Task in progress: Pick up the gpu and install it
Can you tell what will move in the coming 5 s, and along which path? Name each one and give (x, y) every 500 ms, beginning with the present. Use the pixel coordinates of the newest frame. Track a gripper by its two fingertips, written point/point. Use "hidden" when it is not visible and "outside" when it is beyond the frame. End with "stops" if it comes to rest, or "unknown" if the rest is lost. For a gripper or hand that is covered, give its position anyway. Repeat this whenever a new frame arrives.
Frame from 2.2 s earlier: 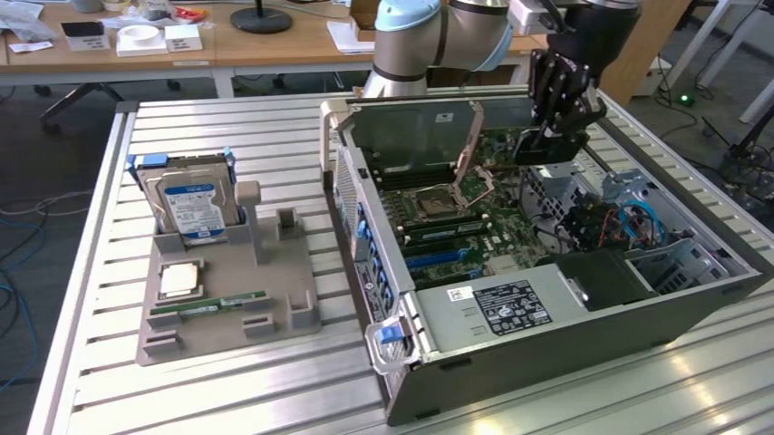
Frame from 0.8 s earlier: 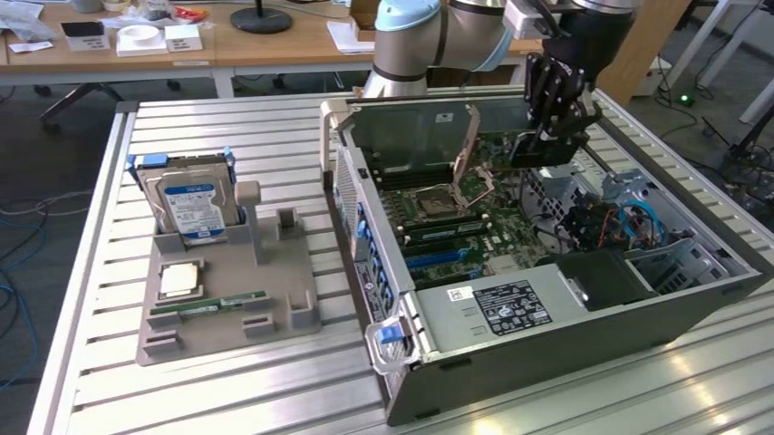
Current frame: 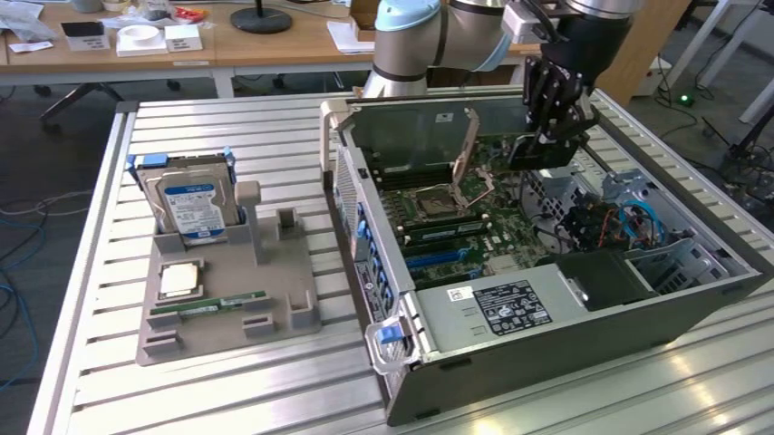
graphics card with metal bracket: (515, 160) (513, 161) (513, 162) (512, 164) (510, 164) (508, 165) (507, 166) (506, 167) (504, 169) (501, 170) (498, 173)
black robot gripper: (535, 155)/(531, 149) (533, 156)/(530, 150) (533, 157)/(530, 151) (532, 159)/(529, 153) (531, 160)/(527, 153) (529, 160)/(525, 154) (527, 161)/(524, 155) (527, 162)/(523, 156) (525, 164)/(521, 158) (521, 166)/(518, 160) (518, 169)/(515, 163)

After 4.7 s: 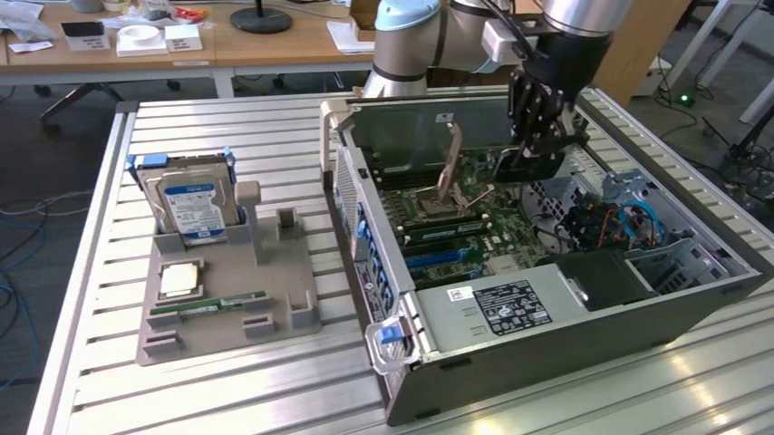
graphics card with metal bracket: (499, 170) (497, 174) (496, 178) (494, 180) (494, 181) (493, 182) (493, 183) (493, 184) stops
black robot gripper: (520, 167)/(516, 161) (517, 171)/(513, 165) (515, 174)/(511, 168) (514, 176)/(510, 169) (513, 176)/(509, 170) (512, 177)/(509, 171) (512, 178)/(508, 172) (512, 179)/(508, 173) (512, 179)/(508, 173) (510, 182)/(506, 176) (508, 185)/(504, 179)

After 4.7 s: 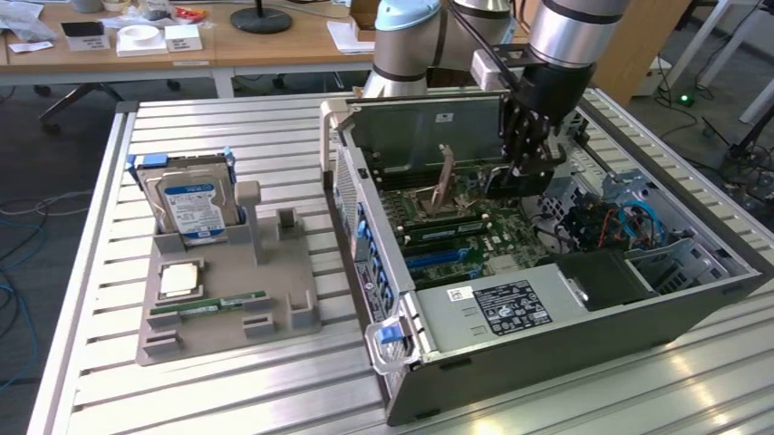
graphics card with metal bracket: (491, 187) (489, 189) (484, 191) (480, 192) (479, 193) (481, 197) (482, 200) (481, 203) stops
black robot gripper: (509, 184)/(505, 178) (507, 185)/(503, 179) (503, 187)/(499, 181) (499, 189)/(495, 183) (498, 190)/(495, 184) (501, 194)/(497, 188) (501, 198)/(498, 192) (501, 200)/(497, 194) stops

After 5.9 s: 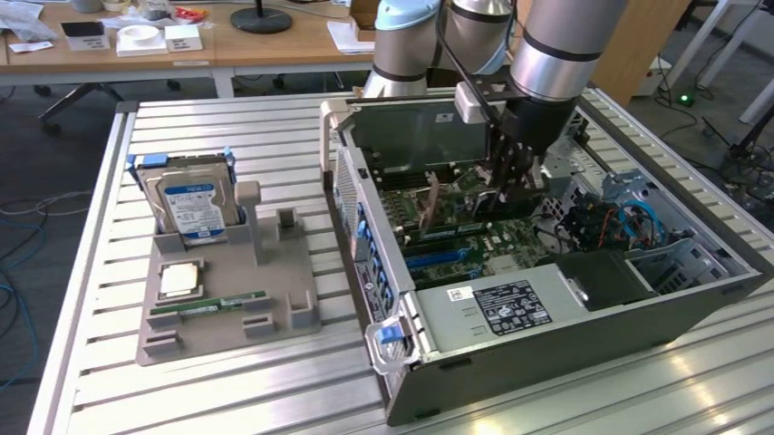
graphics card with metal bracket: (478, 209) (478, 210) (476, 211) (474, 211) (473, 214) (472, 217) (473, 218) (472, 219) (469, 221) (467, 222) (463, 223)
black robot gripper: (497, 207)/(493, 201) (497, 208)/(493, 202) (496, 208)/(492, 202) (493, 209)/(490, 203) (492, 212)/(489, 206) (491, 214)/(488, 208) (492, 217)/(488, 211) (491, 218)/(487, 212) (489, 220)/(485, 214) (487, 221)/(483, 215) (483, 222)/(479, 216)

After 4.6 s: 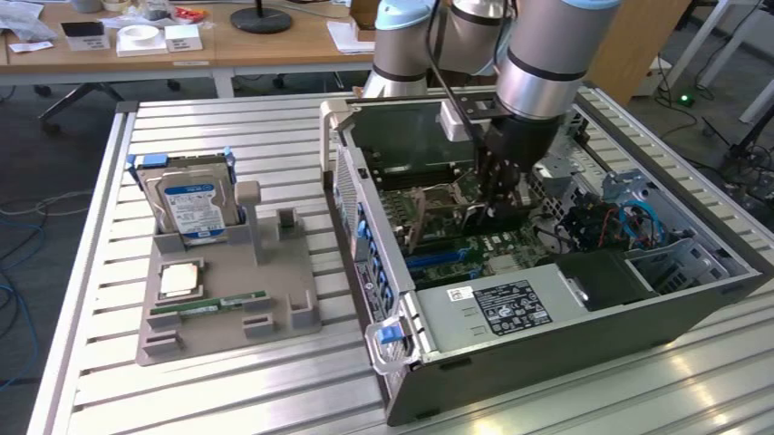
graphics card with metal bracket: (467, 222) (462, 223) (461, 224) (461, 226) (459, 229) (456, 232) stops
black robot gripper: (486, 221)/(483, 215) (482, 222)/(478, 216) (480, 223)/(476, 217) (480, 225)/(476, 219) (478, 227)/(474, 221) (475, 231)/(472, 225) (475, 231)/(472, 225) (475, 231)/(471, 225) stops

